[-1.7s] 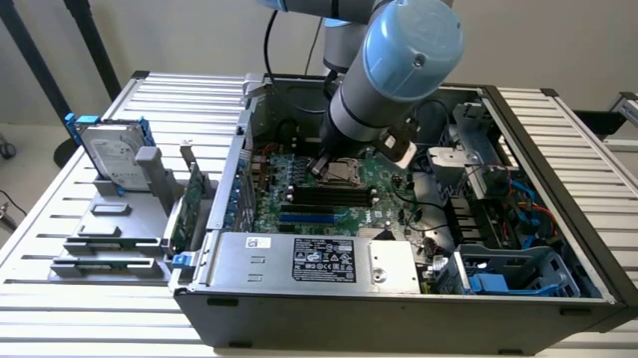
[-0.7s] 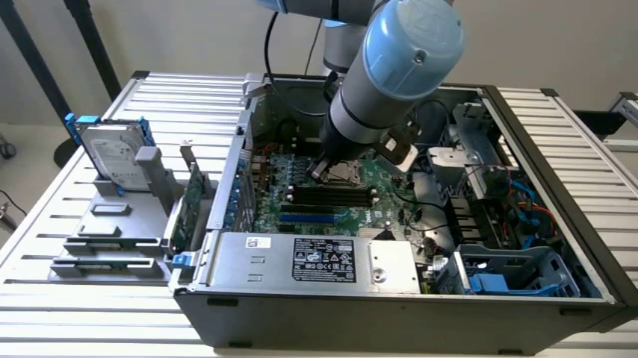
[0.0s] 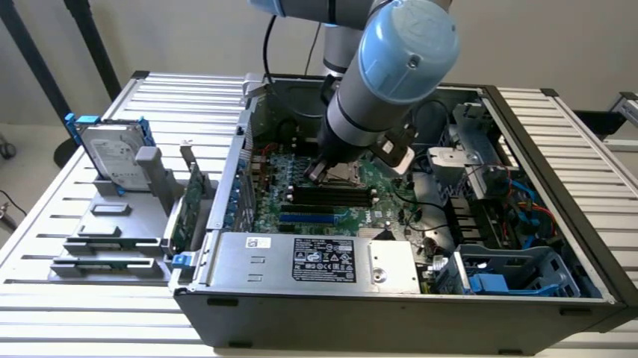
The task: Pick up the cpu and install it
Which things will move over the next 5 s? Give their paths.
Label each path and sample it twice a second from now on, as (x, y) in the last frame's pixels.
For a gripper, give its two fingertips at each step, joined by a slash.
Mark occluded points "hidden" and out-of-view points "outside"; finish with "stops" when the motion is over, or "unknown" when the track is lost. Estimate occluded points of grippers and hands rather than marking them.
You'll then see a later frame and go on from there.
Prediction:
gripper: (321, 169)/(321, 168) (320, 172)/(320, 171) (318, 174)/(318, 174) (316, 176)/(316, 176) (315, 177)/(315, 177) (313, 178)/(313, 177) stops

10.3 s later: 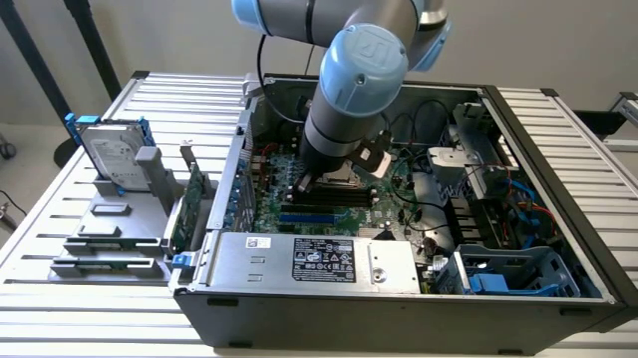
gripper: (311, 179)/(311, 179) (311, 177)/(311, 177) (311, 177)/(311, 176) (311, 177)/(311, 176) (311, 176)/(311, 176) (311, 177)/(311, 177) (311, 177)/(311, 177) (311, 171)/(311, 171) (311, 163)/(311, 163) stops

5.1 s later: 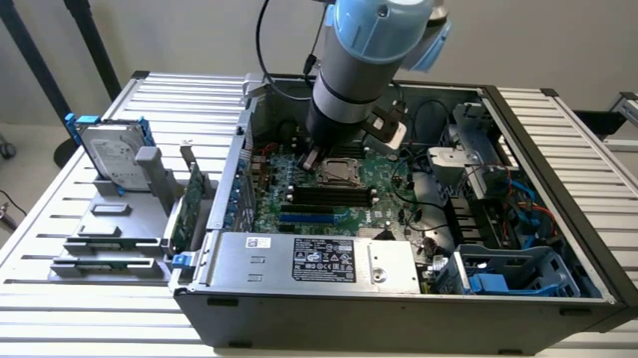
gripper: (315, 163)/(316, 163) (318, 165)/(318, 165) (319, 169)/(319, 169) (319, 172)/(320, 171) (316, 174)/(316, 173) (312, 174)/(312, 173) (312, 176)/(312, 176) (312, 178)/(312, 178) (312, 176)/(312, 176) (312, 174)/(313, 173) (316, 169)/(316, 169)

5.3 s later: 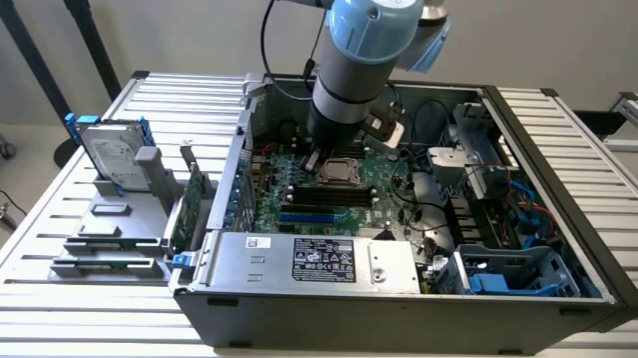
gripper: (317, 166)/(317, 166) (319, 163)/(319, 163) (320, 167)/(321, 167) (320, 169)/(321, 169) (319, 171)/(320, 170) (318, 172)/(318, 172) (315, 174)/(315, 174) (312, 176)/(312, 176) (310, 178)/(310, 178) stops

